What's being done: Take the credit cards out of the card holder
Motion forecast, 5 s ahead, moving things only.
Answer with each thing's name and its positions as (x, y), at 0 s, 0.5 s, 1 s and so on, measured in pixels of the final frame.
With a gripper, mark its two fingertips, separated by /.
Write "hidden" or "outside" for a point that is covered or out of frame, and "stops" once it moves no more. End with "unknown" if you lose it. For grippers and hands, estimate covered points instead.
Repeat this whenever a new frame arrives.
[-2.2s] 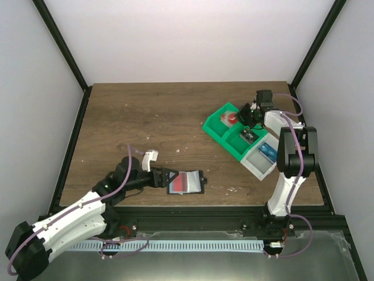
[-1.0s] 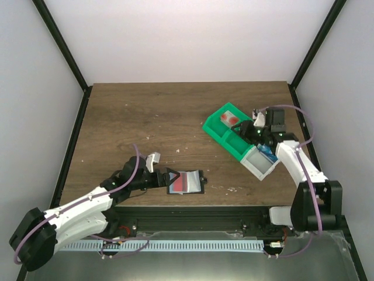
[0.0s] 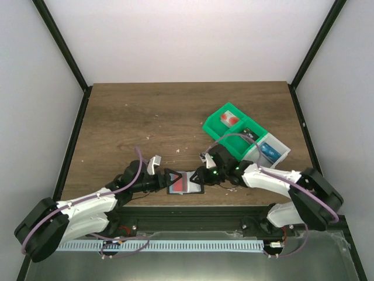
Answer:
robot's right gripper: (191, 180)/(195, 180) (186, 182)/(189, 182) (185, 182)/(185, 182) stops

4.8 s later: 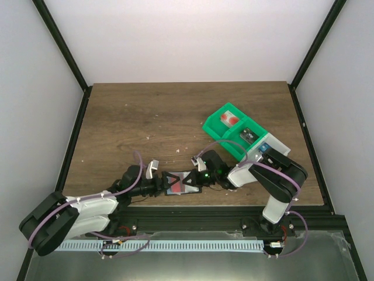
red and white card: (177, 182) (177, 182) (177, 182) (177, 182) (177, 182) (178, 182) (180, 182) (184, 182) (190, 182) stops
robot's left gripper: (171, 185)/(180, 178) (169, 183)/(179, 177) (170, 184)/(180, 178) (171, 185)/(180, 179) (171, 185)/(181, 178) (173, 183)/(183, 177) (175, 181)/(185, 176) (178, 181)/(187, 175) (186, 181)/(195, 175) (184, 179)/(193, 174) (178, 182)/(188, 176)
robot's right gripper: (183, 182)/(183, 182) (183, 183)/(183, 183) (183, 182)/(183, 182) (183, 182)/(183, 182) (183, 182)/(184, 183) (183, 184)/(186, 184) (187, 184)/(189, 184) (193, 181)/(195, 181) (199, 174)/(202, 174) (200, 177)/(203, 177) (194, 179)/(196, 179)

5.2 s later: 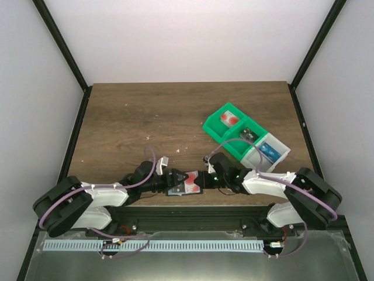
red and white card: (191, 182) (191, 182) (190, 182) (190, 182) (190, 182) (189, 182) (187, 182) (182, 180) (180, 178) (187, 189) (189, 198)
robot's left gripper: (179, 181)/(188, 175) (179, 181)/(187, 177) (181, 179)/(187, 176) (181, 179)/(187, 176) (181, 179)/(187, 176) (182, 180)/(186, 178) (184, 180)/(184, 180) (175, 178)/(175, 178) (174, 176)/(174, 176) (182, 186)/(182, 186) (184, 193)/(184, 193)
robot's right gripper: (195, 181)/(197, 181) (196, 182)/(197, 182) (196, 182)/(197, 182) (195, 180)/(196, 180) (195, 183)/(196, 183) (195, 183)/(195, 183) (195, 183)/(196, 183) (195, 183)/(196, 183) (195, 173)/(199, 171) (199, 172)/(203, 170) (193, 181)/(195, 180)

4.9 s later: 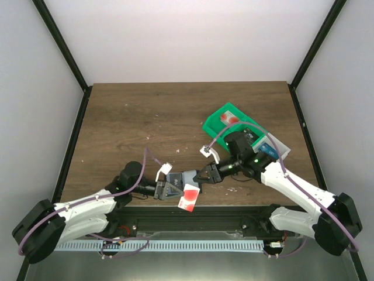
red and white card: (189, 198) (190, 200) (190, 200) (190, 182) (213, 146) (233, 120) (233, 119) stops
robot's left gripper: (184, 193)/(184, 193) (185, 195)/(185, 195) (185, 194)/(185, 194) (179, 183)/(185, 187) (164, 172)/(177, 175) stops
robot's right gripper: (194, 180)/(196, 178) (191, 186)/(192, 184) (191, 188)/(191, 188) (191, 174)/(191, 174) (214, 137)/(214, 137) (242, 116)/(242, 116) (240, 113)/(240, 113) (241, 113)/(241, 113) (240, 111)/(240, 111) (239, 109)/(239, 109) (239, 112)/(240, 114)

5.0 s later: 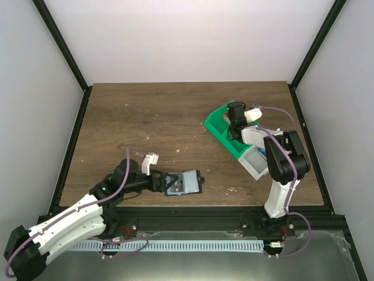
black VIP card: (177, 183) (177, 183) (177, 183) (177, 183) (177, 183) (178, 183) (178, 183) (178, 183) (181, 183) (184, 182) (189, 179)
robot's left gripper: (165, 173)/(178, 177) (164, 174)/(177, 177) (166, 176)/(176, 175) (170, 177)/(170, 177) (171, 184)/(171, 184) (172, 184)/(172, 184) (172, 184)/(172, 184) (172, 185)/(172, 185) (172, 185)/(172, 185) (172, 185)/(172, 185) (168, 183)/(175, 181)
robot's right gripper: (239, 112)/(241, 114) (242, 106)/(244, 111) (223, 126)/(227, 128) (211, 163)/(214, 163) (192, 182)/(195, 182) (186, 183)/(189, 182) (182, 181)/(185, 181) (184, 181)/(184, 181) (187, 180)/(187, 180) (190, 180)/(190, 180) (195, 178)/(195, 178)

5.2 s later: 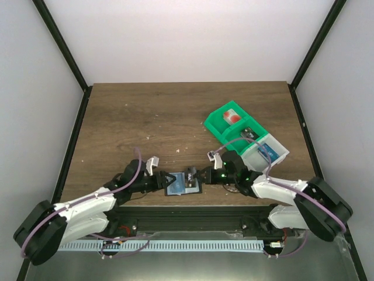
black VIP card: (190, 177) (186, 173) (183, 173) (184, 179) (187, 189) (189, 196) (188, 198) (188, 191) (199, 159) (233, 132) (247, 133)
robot's left gripper: (168, 180)/(176, 178) (172, 175)/(177, 173) (177, 178)/(179, 176) (179, 179)/(179, 179) (180, 190)/(180, 190) (183, 199)/(183, 199) (182, 199)/(182, 199) (181, 189)/(184, 194) (169, 173)/(179, 178) (165, 178)/(175, 179) (164, 177)/(173, 179)
robot's right gripper: (196, 175)/(196, 175) (192, 170)/(192, 170) (190, 170)/(190, 170) (189, 173)/(190, 173) (191, 168)/(194, 165) (190, 181)/(192, 179) (189, 187)/(191, 186) (189, 183)/(189, 183) (202, 150)/(202, 150) (239, 126)/(239, 126) (257, 124)/(257, 124)

